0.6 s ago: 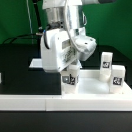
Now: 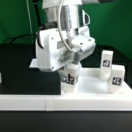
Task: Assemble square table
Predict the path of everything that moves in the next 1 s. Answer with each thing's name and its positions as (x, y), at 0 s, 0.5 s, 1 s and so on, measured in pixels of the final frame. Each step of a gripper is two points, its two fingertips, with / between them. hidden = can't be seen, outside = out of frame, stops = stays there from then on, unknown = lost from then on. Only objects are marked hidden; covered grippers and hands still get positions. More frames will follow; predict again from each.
white square tabletop with legs: (94, 82) (94, 85) (94, 85)
gripper: (72, 77)/(67, 81) (77, 71)/(67, 79) (76, 55)/(65, 59)

